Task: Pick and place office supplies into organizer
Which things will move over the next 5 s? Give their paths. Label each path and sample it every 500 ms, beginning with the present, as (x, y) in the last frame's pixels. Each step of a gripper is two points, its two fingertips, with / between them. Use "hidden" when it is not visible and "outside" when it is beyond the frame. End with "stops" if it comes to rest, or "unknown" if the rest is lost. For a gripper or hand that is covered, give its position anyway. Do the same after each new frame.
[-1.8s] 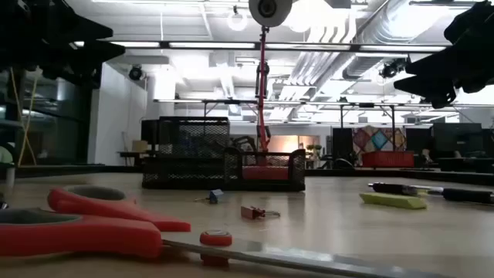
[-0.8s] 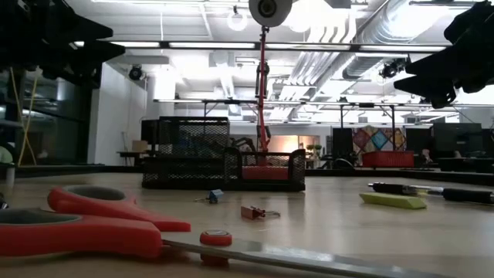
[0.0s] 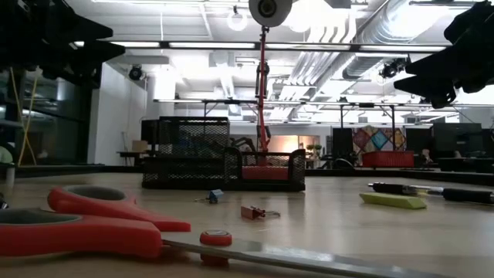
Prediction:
robot's left gripper: (123, 40)/(112, 24) (123, 40)/(112, 24) (123, 40)/(112, 23) (123, 39)/(111, 22) (125, 41)/(115, 23) (124, 51)/(114, 35) stops
robot's right gripper: (403, 73)/(393, 87) (403, 73)/(393, 87) (401, 69)/(392, 87) (389, 78)/(392, 99) (393, 101)/(393, 118) (378, 72)/(378, 93) (369, 129)/(383, 141) (387, 157)/(403, 159) (410, 180)/(425, 177) (412, 191)/(428, 188) (419, 203)/(431, 200)

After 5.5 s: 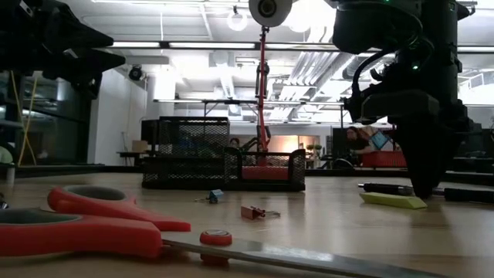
black pen with clear barrel: (426, 192) (408, 186) (358, 142) (308, 99) (258, 55) (214, 61) (196, 62) (188, 49) (188, 52) (188, 55) (189, 57)
robot's left gripper: (123, 51)/(112, 33) (123, 51)/(112, 33) (123, 51)/(112, 33) (123, 50)/(112, 32) (122, 49)/(111, 29) (120, 33)/(107, 12) (132, 34)/(121, 15) (149, 34)/(140, 14) (171, 31)/(163, 11) (192, 28)/(185, 9) (190, 24)/(188, 17)
robot's right gripper: (420, 202)/(421, 202) (392, 188)/(394, 188) (358, 141)/(359, 141) (293, 72)/(294, 72) (251, 58)/(253, 59) (202, 71)/(204, 71) (191, 62)/(193, 62) (184, 49)/(185, 50) (182, 53)/(183, 54) (183, 58)/(184, 59) (186, 58)/(187, 59)

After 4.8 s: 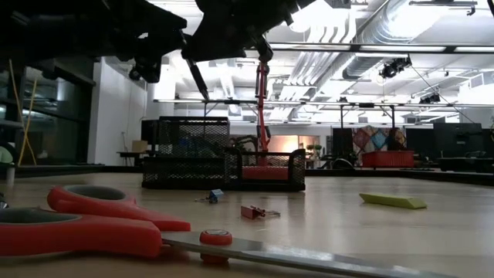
black pen with clear barrel: (188, 56) (189, 58) (194, 61) (190, 76) (187, 94) (185, 109) (187, 127) (192, 146) stops
robot's left gripper: (191, 26)/(186, 12) (190, 26)/(189, 22) (191, 32)/(190, 28) (192, 47)/(192, 44) (188, 72)/(188, 70) (184, 85)/(185, 84) (183, 91)/(184, 87) (186, 78)/(187, 71) (182, 81)/(180, 72) (130, 48)/(119, 33) (77, 11)/outside
robot's right gripper: (185, 58)/(187, 59) (187, 60)/(189, 61) (203, 82)/(218, 84) (251, 69)/(269, 68) (268, 46)/(286, 50) (268, 46)/(286, 50) (268, 46)/(286, 51) (289, 68)/(306, 70) (301, 98)/(318, 100) (298, 139)/(316, 135) (246, 119)/(268, 124)

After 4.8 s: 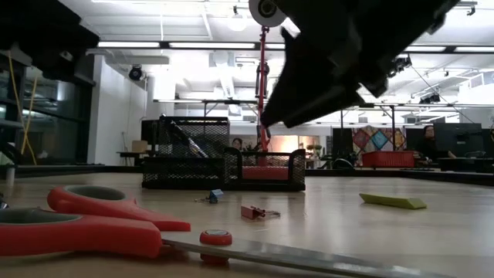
robot's left gripper: (94, 21)/(75, 1) (76, 12)/outside (67, 13)/outside (48, 7)/outside outside outside outside outside stops
robot's right gripper: (259, 122)/(281, 124) (214, 96)/(236, 110) (199, 78)/(223, 99) (288, 139)/(309, 143) (430, 130)/(454, 125) outside outside outside outside outside outside

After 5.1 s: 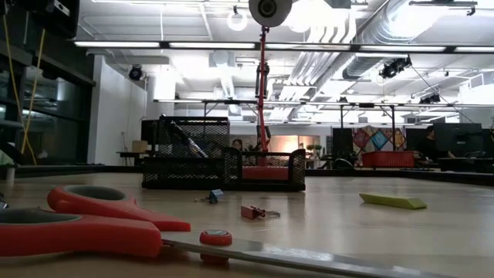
solid black pen: hidden hidden (400, 107) (312, 63) (250, 34) (222, 21) (211, 20) (206, 26) (202, 28) (197, 25) (191, 22)
robot's right gripper: outside outside (389, 106)/(389, 106) (300, 58)/(300, 58) (243, 27)/(243, 27) (216, 24)/(216, 25) (205, 22)/(205, 22) (200, 34)/(200, 35) (196, 17)/(196, 17) (191, 20)/(191, 21) (187, 15)/(187, 15)

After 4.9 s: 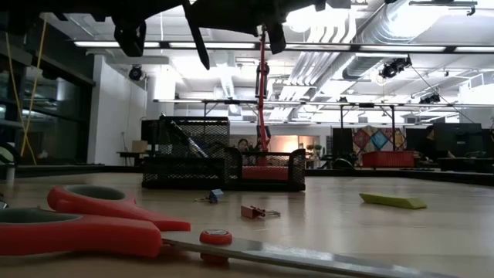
solid black pen: (193, 22) (182, 20) (178, 20) (184, 32) (199, 55) (214, 85) (222, 117) (220, 137) (207, 144) (201, 146) (202, 147)
robot's left gripper: outside outside outside outside (206, 31)/(206, 31) (215, 58)/(215, 58) (224, 83)/(224, 81) (218, 90)/(222, 86) (187, 32)/(187, 23) (93, 86)/(75, 78) (40, 109)/(14, 106)
robot's right gripper: (188, 16)/(188, 16) (185, 13)/(186, 14) (185, 16)/(185, 16) (191, 31)/(191, 31) (242, 50)/(245, 52) (285, 54)/(300, 62) (287, 59)/(302, 67) (287, 59)/(302, 67) (294, 71)/(308, 78) stops

